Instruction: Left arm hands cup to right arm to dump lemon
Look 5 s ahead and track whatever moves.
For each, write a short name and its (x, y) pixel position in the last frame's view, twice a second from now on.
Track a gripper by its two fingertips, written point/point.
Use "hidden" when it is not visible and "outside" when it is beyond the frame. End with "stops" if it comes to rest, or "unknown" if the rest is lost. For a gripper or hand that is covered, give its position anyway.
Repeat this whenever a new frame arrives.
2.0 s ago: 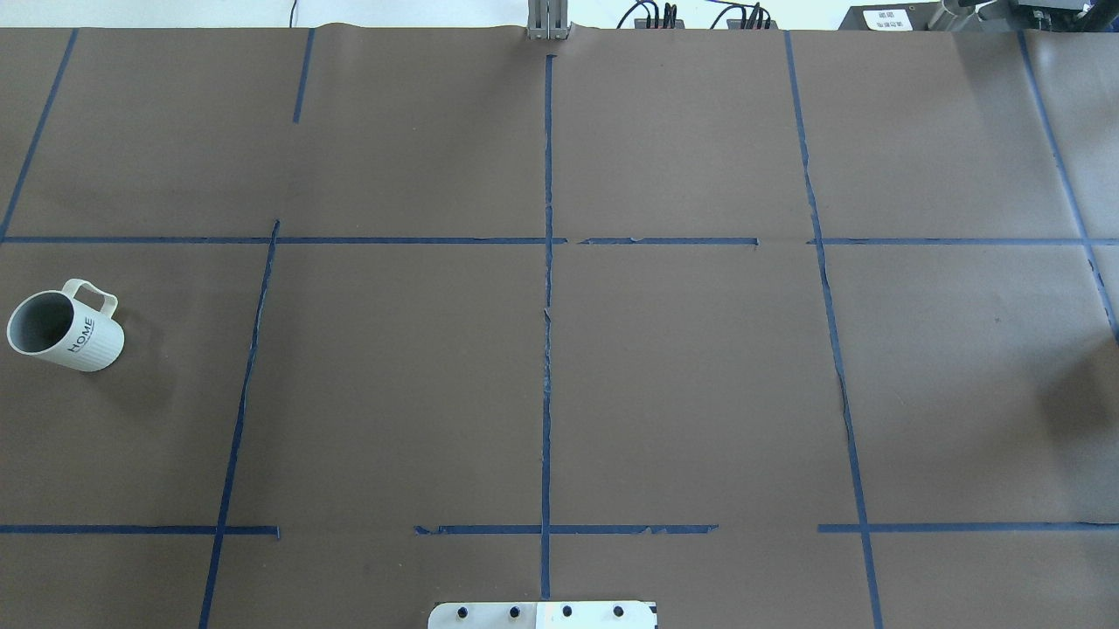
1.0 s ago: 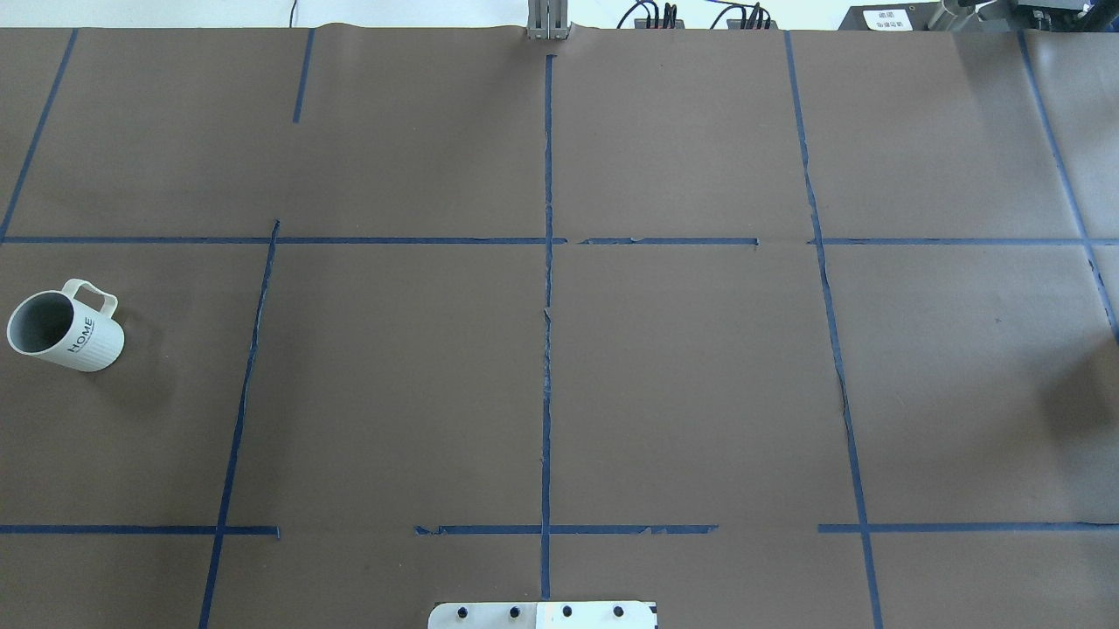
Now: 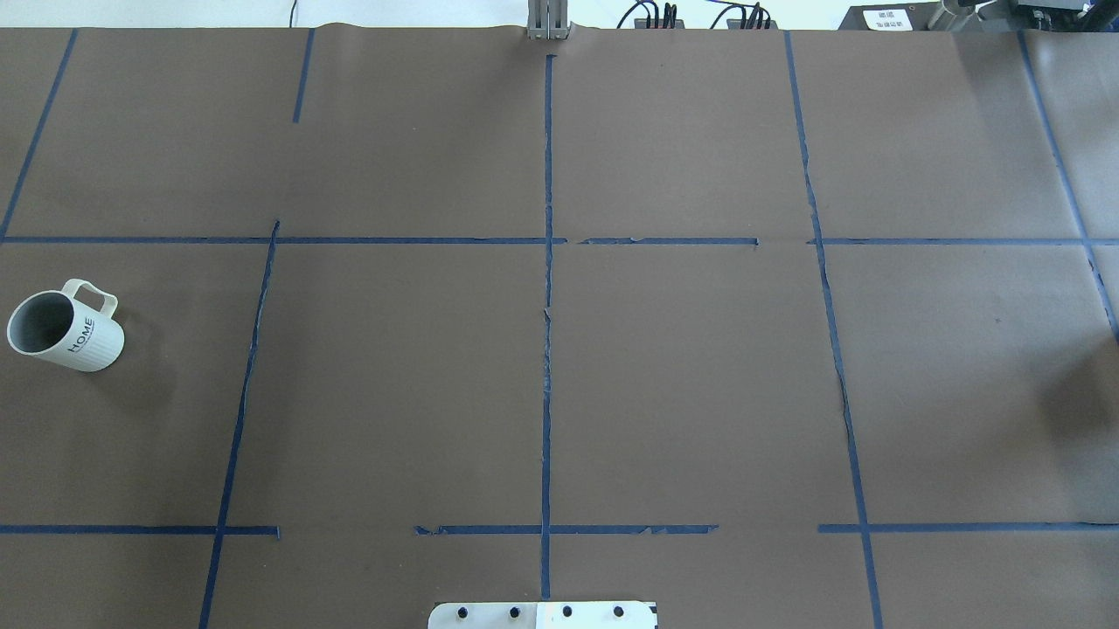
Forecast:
white mug: (66, 328) (66, 328) (66, 328) (66, 328) (64, 321) (58, 298) (79, 249) (178, 221) (262, 225) (346, 230) (430, 235)
robot's left gripper: outside outside outside/(19, 318) outside/(42, 319) (15, 317)/(33, 319) (10, 294)/(13, 295) (21, 243)/(24, 243) (123, 222)/(126, 221) (275, 252)/(278, 250) (345, 258)/(348, 257) (392, 246)/(395, 245)
robot's right gripper: outside outside outside outside outside outside outside (1016, 204)/(1048, 144) (799, 203)/(828, 142) (583, 259)/(625, 195) (502, 313)/(552, 249)

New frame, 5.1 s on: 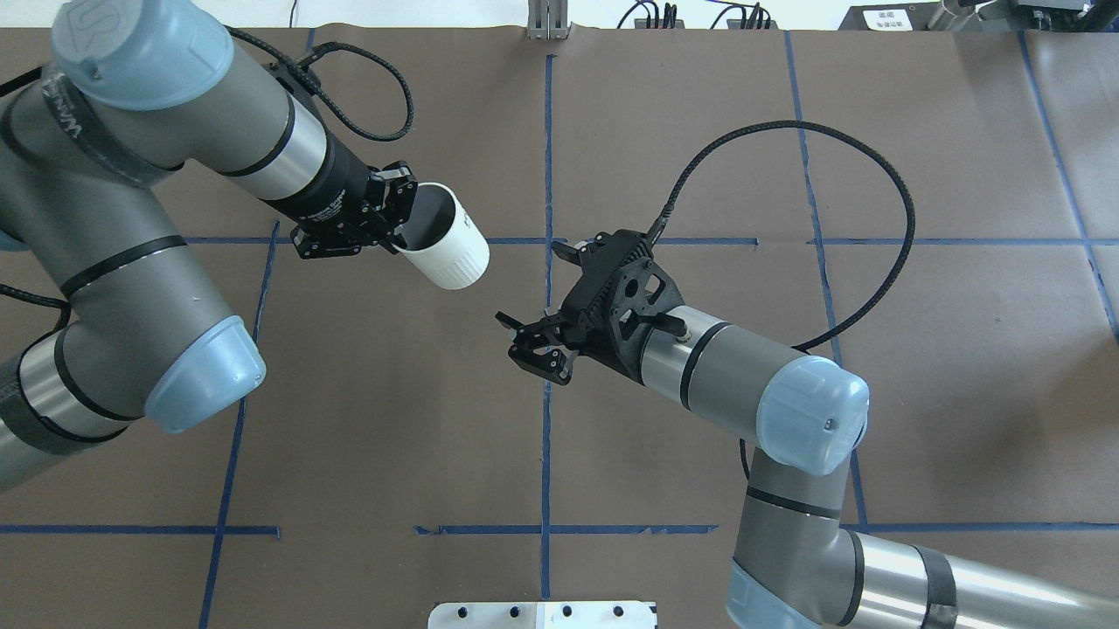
white mug: (439, 236) (481, 245) (510, 253) (510, 256) (512, 261) (520, 268) (526, 271) (526, 269) (523, 271) (569, 231) (683, 147)
robot's left gripper: (397, 247)/(400, 245) (439, 261)/(442, 259) (469, 266)/(472, 264) (467, 271)/(470, 269) (465, 275)/(468, 273) (472, 283)/(475, 281) (478, 288)/(481, 286) (454, 315)/(494, 291) (359, 328)/(440, 294) (254, 321)/(336, 315) (198, 309)/(281, 313)
robot's right gripper: (500, 315)/(551, 252) (498, 318)/(554, 258) (499, 318)/(555, 258) (500, 317)/(556, 257) (500, 316)/(557, 256) (501, 316)/(557, 256) (501, 315)/(557, 256) (496, 309)/(547, 255) (498, 313)/(549, 259) (535, 276)/(590, 232) (641, 182)/(702, 158)

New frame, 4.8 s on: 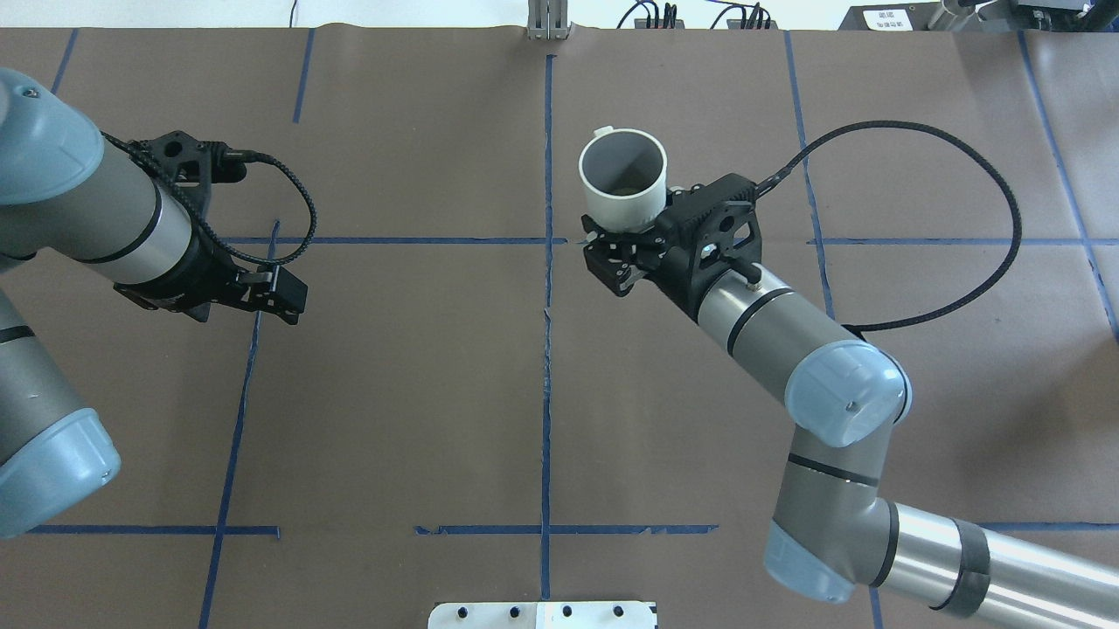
white mug: (624, 178) (752, 110) (907, 123) (1051, 159) (1107, 213) hidden hidden hidden hidden hidden hidden
robot's left gripper: (211, 314)/(294, 317) (198, 309)/(280, 313) (211, 310)/(293, 307) (217, 309)/(297, 305) (222, 307)/(303, 303) (228, 304)/(309, 300) (233, 301)/(313, 298) stops
robot's right gripper: (587, 220)/(646, 187) (702, 148)/(762, 131) (848, 135)/(910, 122) (992, 195)/(1051, 183) (1104, 269)/outside outside outside outside outside outside outside

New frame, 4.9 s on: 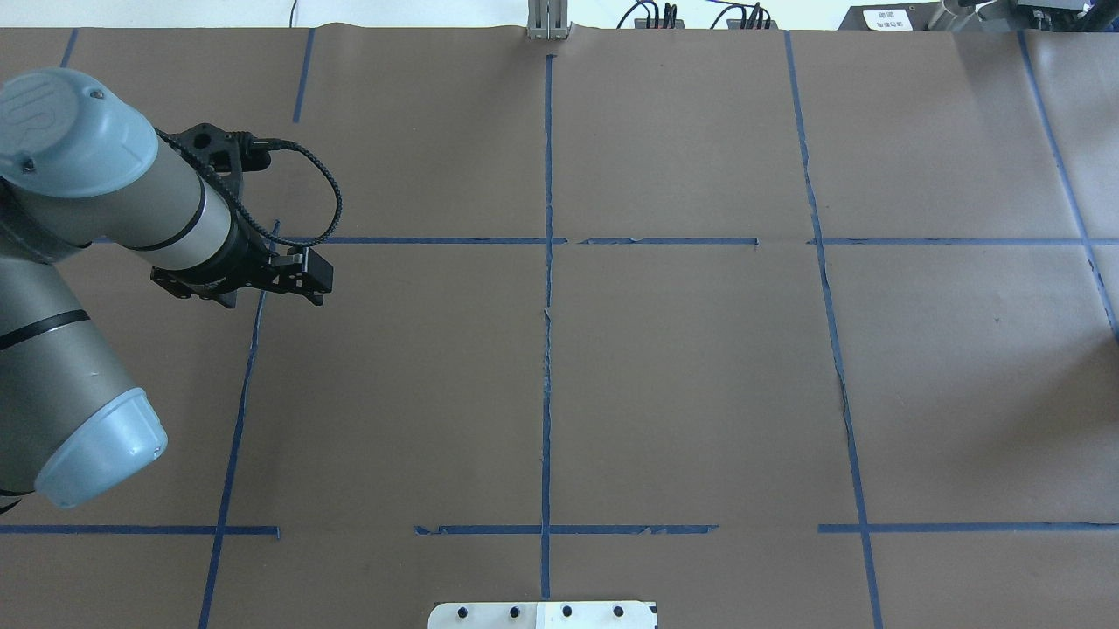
white mug: hidden hidden hidden hidden hidden hidden hidden hidden hidden (986, 98) (774, 141)
robot's left gripper: (237, 300)/(316, 298) (241, 298)/(321, 295) (242, 297)/(322, 295) (243, 296)/(323, 294) (244, 296)/(324, 294) (245, 297)/(324, 295) (244, 297)/(323, 295) (251, 294)/(328, 297) (268, 284)/(345, 292) (282, 284)/(357, 281) (326, 274)/(376, 264)
robot's right gripper: outside outside outside outside outside outside outside outside outside (896, 130)/(954, 101) (665, 181)/(727, 150)

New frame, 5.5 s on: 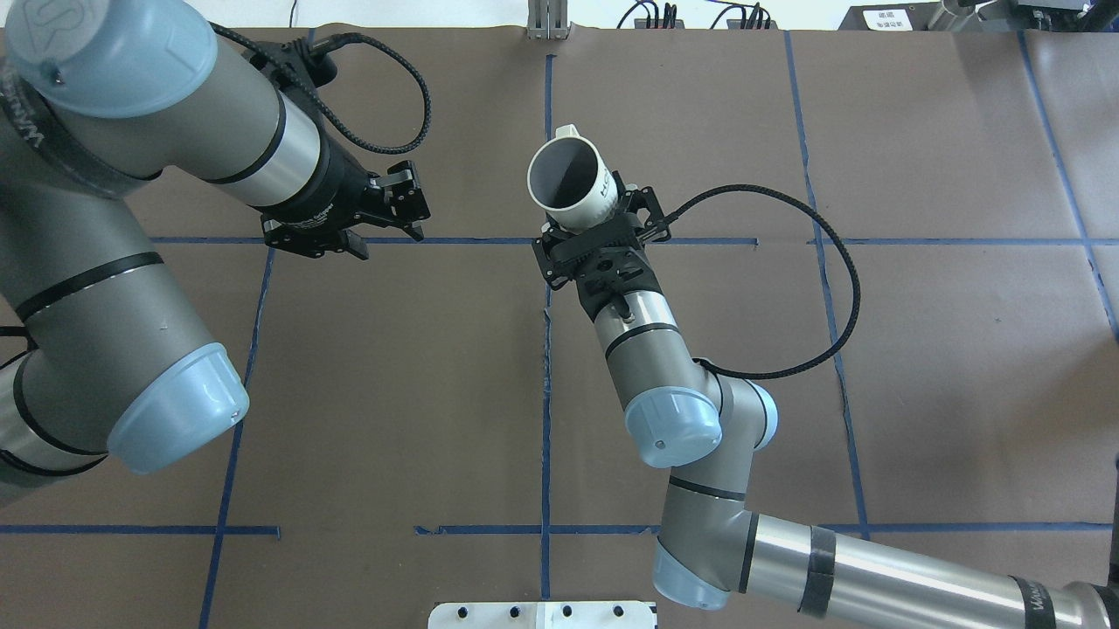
white mug: (573, 182) (523, 226) (504, 246) (500, 253) (499, 257) (502, 258) (501, 253) (466, 215) (376, 157) (243, 143) (119, 192)
robot's left gripper: (367, 251)/(417, 233) (393, 240)/(443, 220) (416, 241)/(464, 222) (426, 261)/(474, 242) (440, 267)/(471, 255) (469, 269)/(472, 268) (461, 260)/(463, 259) (432, 224)/(434, 223) (348, 149)/(350, 148) (195, 133)/(198, 132) (60, 185)/(63, 186)
robot's right gripper: (551, 207)/(611, 179) (498, 253)/(557, 223) (483, 271)/(543, 241) (480, 275)/(540, 245) (478, 279)/(538, 248) (471, 277)/(534, 246) (471, 280)/(539, 246) (474, 282)/(541, 248) (473, 277)/(542, 243) (486, 235)/(555, 203) (544, 160)/(608, 130)

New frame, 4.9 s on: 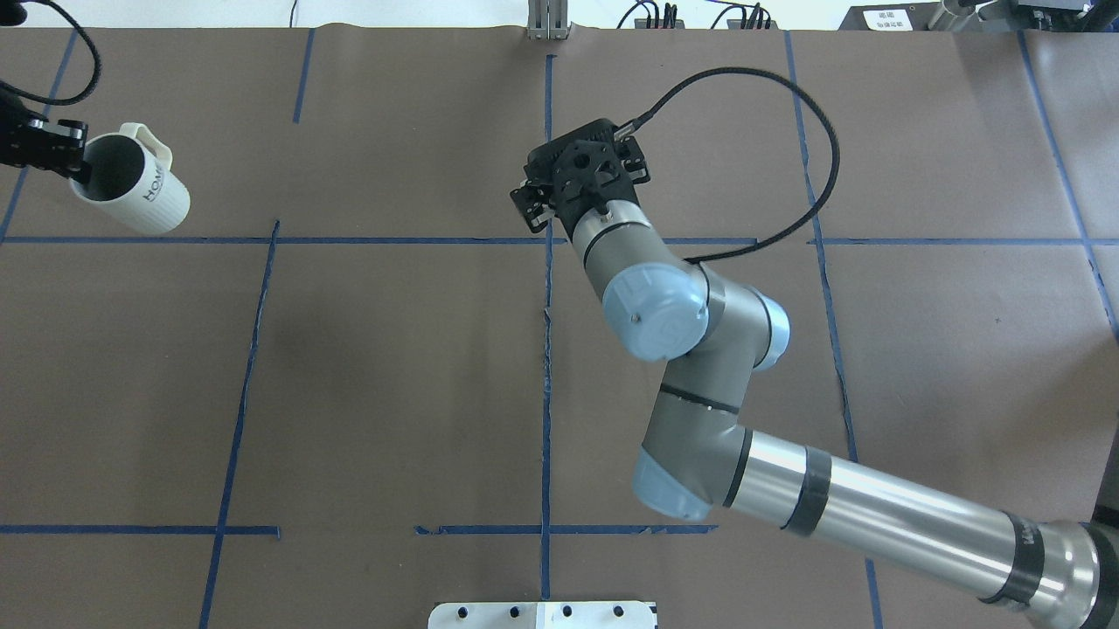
white mug: (131, 182) (59, 242) (62, 268) (74, 288) (87, 308) stops
robot's left gripper: (80, 175)/(83, 175) outside/(1, 239) outside (32, 300)/(34, 300) (33, 307)/(47, 307) outside/(6, 291) outside outside outside outside outside
robot's right gripper: (531, 172)/(596, 142) (624, 125)/(688, 101) (720, 99)/(787, 85) (808, 102)/(873, 88) (841, 121)/(904, 105) (898, 135)/(960, 115) (1004, 159)/(1066, 138) outside outside outside outside

